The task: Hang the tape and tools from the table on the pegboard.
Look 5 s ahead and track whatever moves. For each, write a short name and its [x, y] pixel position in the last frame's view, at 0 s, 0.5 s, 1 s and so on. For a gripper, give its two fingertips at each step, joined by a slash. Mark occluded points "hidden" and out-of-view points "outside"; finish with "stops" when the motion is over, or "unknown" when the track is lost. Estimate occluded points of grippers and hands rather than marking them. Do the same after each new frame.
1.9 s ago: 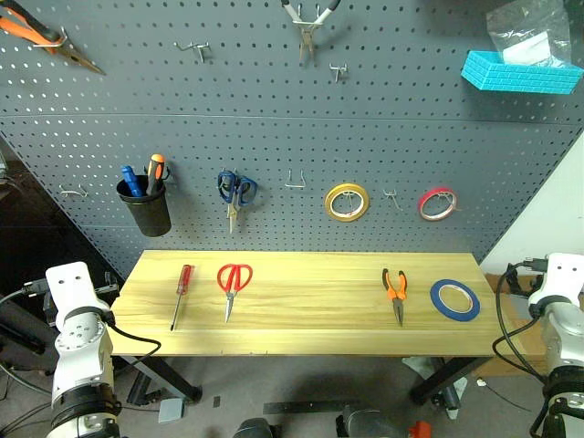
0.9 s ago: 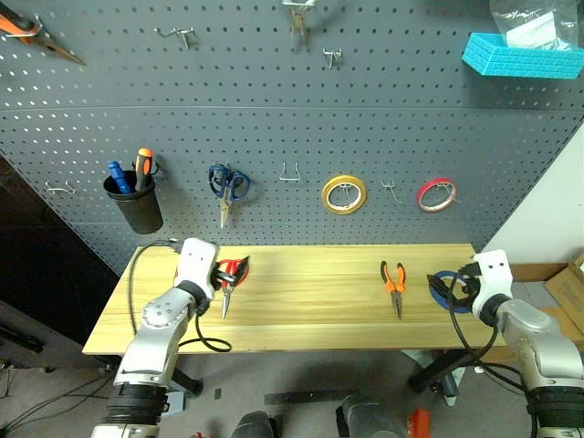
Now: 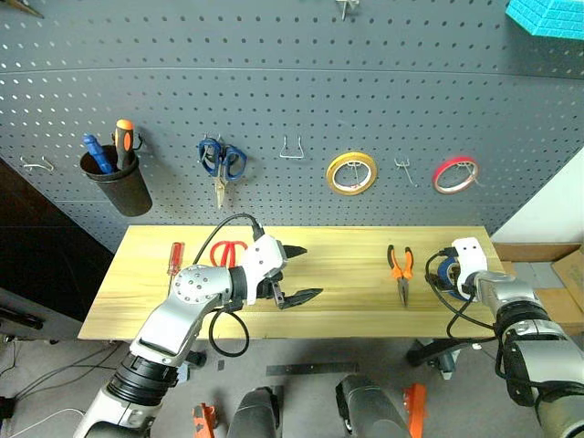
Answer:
blue tape roll: [460, 278] [461, 278] [455, 277] [447, 250] [438, 217] [430, 183] [423, 178] [421, 173] [420, 173] [416, 173] [415, 173]
small orange and black pliers: [401, 271] [405, 270] [406, 270] [407, 269] [408, 267] [409, 265] [410, 265] [408, 264] [407, 264] [395, 250] [339, 196]
red-handled scissors: [227, 265] [229, 260] [229, 258] [229, 257] stops
red-handled screwdriver: [172, 270] [174, 264] [175, 262] [175, 261] [175, 259] [174, 257] [174, 257] [174, 257] [174, 257] [172, 257] hidden
left gripper: [308, 251]/[323, 289] [293, 248]/[309, 287] [292, 239]/[309, 276] [295, 227]/[315, 264] [300, 215]/[321, 251] [304, 203]/[328, 239] [288, 212]/[308, 247] [281, 217]/[299, 252] [277, 215]/[297, 249] [259, 210]/[284, 240] [221, 200]/[254, 225]
right gripper: [435, 277]/[474, 278] [441, 281]/[461, 281] [440, 279]/[452, 279] [430, 256]/[440, 256] [419, 228]/[429, 228] [407, 201]/[417, 200] [391, 238]/[428, 238] [390, 258]/[430, 259] [397, 263]/[422, 263] [390, 254]/[403, 253] [336, 207]/[351, 203]

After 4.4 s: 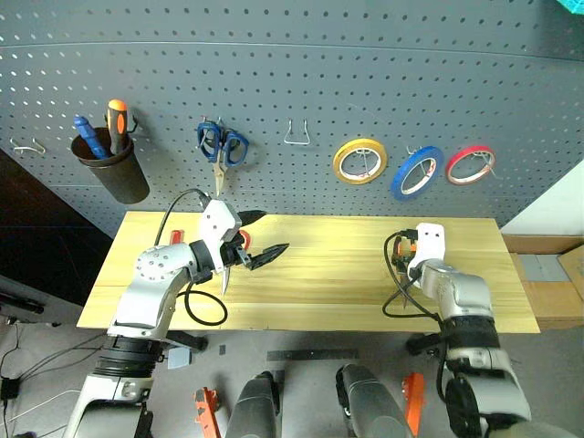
blue tape roll: [416, 173] [413, 172] [420, 174] [422, 177] [420, 181] [419, 182] [419, 183] [421, 184] [424, 183] [420, 181] [418, 179]
small orange and black pliers: [407, 258] [349, 215] [303, 121] [298, 70] [306, 93] [310, 109] [313, 119] [316, 127] [314, 126] [309, 125] [308, 124]
red-handled screwdriver: [172, 257] hidden [174, 257] [178, 256] [182, 255] [183, 255] [184, 255] [186, 255] [184, 255] stops
left gripper: [267, 213]/[290, 244] [227, 202]/[258, 227] [198, 192]/[235, 214] [200, 172]/[239, 194] [209, 165]/[249, 187] [201, 196]/[244, 212] [189, 236]/[236, 244] [181, 268]/[230, 270] [200, 265]/[244, 267] [224, 261]/[245, 262] [219, 260]/[231, 263]
right gripper: [401, 261]/[413, 261] [345, 225]/[360, 222] [299, 135]/[316, 130] [291, 88]/[308, 84] [298, 110]/[314, 106] [295, 158]/[316, 149] [288, 208]/[316, 193] [278, 260]/[311, 237] [270, 283]/[301, 254] [275, 279]/[305, 248] [293, 266]/[320, 229]

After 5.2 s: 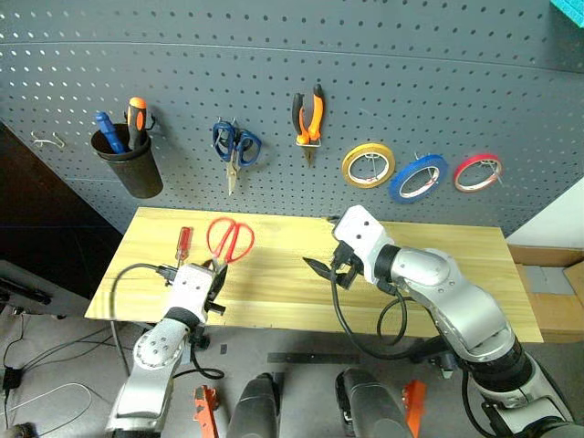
blue tape roll: [418, 178] [419, 178] [423, 179] [421, 177] [424, 175] [428, 166] [427, 163] [423, 162] [429, 166] [435, 170] [430, 170]
small orange and black pliers: [308, 123] [309, 122] [310, 122] [305, 121] [307, 117] [306, 105] [302, 101] [300, 99] [309, 103] [317, 106] [314, 106]
red-handled scissors: [225, 250] [211, 164] [232, 161] [227, 162] [229, 152] [221, 140] [218, 137] [215, 138] [224, 138] [232, 138] [231, 138]
red-handled screwdriver: [181, 255] hidden hidden hidden [176, 252] [171, 247] [164, 247] [157, 250] [116, 153] [76, 56] [87, 36]
left gripper: [210, 260]/[226, 265] [189, 178]/[212, 188] [213, 171]/[229, 182] [207, 197]/[237, 214] [141, 238]/[189, 244] [141, 243]/[189, 244] [149, 244]/[180, 244] [151, 249]/[163, 248] [104, 145]/[126, 147] [58, 41]/[88, 47] [73, 33]/[100, 37]
right gripper: [302, 258]/[328, 218] [309, 242]/[337, 204] [306, 234]/[333, 195] [301, 235]/[328, 197] [266, 254]/[292, 226] [247, 259]/[270, 233] [245, 254]/[267, 228] [247, 245]/[269, 220] [257, 231]/[280, 196] [267, 217]/[290, 172] [262, 204]/[288, 156]

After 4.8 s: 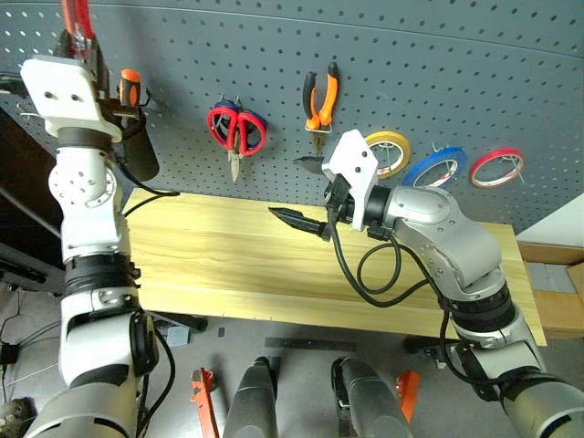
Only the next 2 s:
blue tape roll: [433, 172] [425, 168] [423, 170] [419, 176] [407, 186]
small orange and black pliers: [319, 107] [306, 106] [304, 109] [302, 119] [298, 137]
red-handled scissors: [236, 137] [223, 139] [223, 143] [224, 151] [226, 164]
red-handled screwdriver: [81, 35] [95, 38] hidden [93, 144] [102, 155]
left gripper: [66, 29]/[94, 35] [84, 38]/[109, 40] [39, 36]/[105, 37] [99, 29]/[177, 48] [177, 134]/[243, 147]
right gripper: [268, 208]/[293, 161] [253, 199]/[280, 150] [250, 187]/[278, 137] [262, 191]/[288, 142] [302, 226]/[330, 189]

